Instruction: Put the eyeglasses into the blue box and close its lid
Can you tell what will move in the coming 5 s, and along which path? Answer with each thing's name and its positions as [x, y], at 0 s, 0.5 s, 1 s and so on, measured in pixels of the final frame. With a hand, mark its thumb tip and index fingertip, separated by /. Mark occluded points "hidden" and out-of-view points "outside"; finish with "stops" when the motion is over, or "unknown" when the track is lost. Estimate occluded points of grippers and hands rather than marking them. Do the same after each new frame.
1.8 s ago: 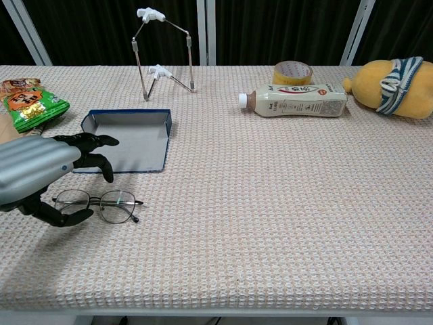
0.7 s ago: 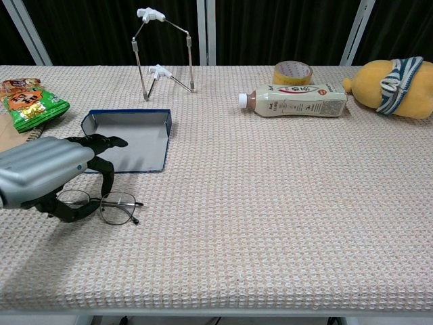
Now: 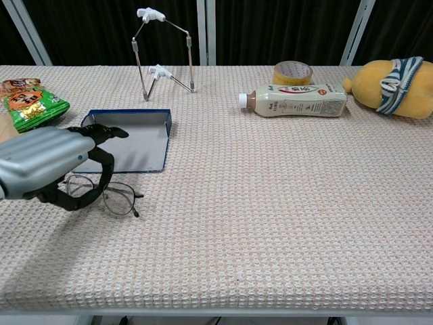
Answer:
thin black-framed eyeglasses: [102, 194] [114, 144] [118, 137] [122, 129] [125, 133] [126, 134] [126, 132] [124, 126] [123, 122] stops
silver robot hand with black fingers: [99, 191]/[103, 187] [112, 143]/[116, 137] [114, 138]/[117, 132] [116, 131]/[119, 125] [125, 125]/[127, 120] [127, 131]/[121, 129] [124, 138]/[119, 129] [123, 136]/[117, 127] [122, 133]/[116, 123] [120, 141]/[116, 121] [111, 161]/[111, 134]

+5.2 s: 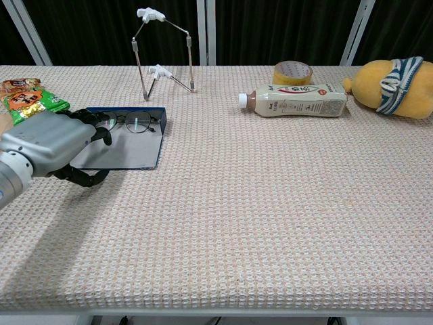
thin black-framed eyeglasses: [123, 122] [124, 121] [126, 115] [128, 111] [133, 110] [136, 110] [139, 108] hidden hidden hidden hidden
blue box with flip lid: [118, 137] [120, 137] [121, 130] [123, 126] [128, 121] [133, 116] [131, 123] [105, 147] [82, 169] [88, 174] [88, 174]
silver robot hand with black fingers: [107, 171]/[108, 144] [114, 173]/[114, 148] [105, 163]/[115, 142] [97, 154]/[113, 137] [102, 144]/[114, 132] [108, 133]/[115, 128] [109, 132]/[116, 125] [83, 137]/[90, 129] [71, 140]/[77, 138] [86, 143]/[94, 129] [89, 148]/[98, 96]

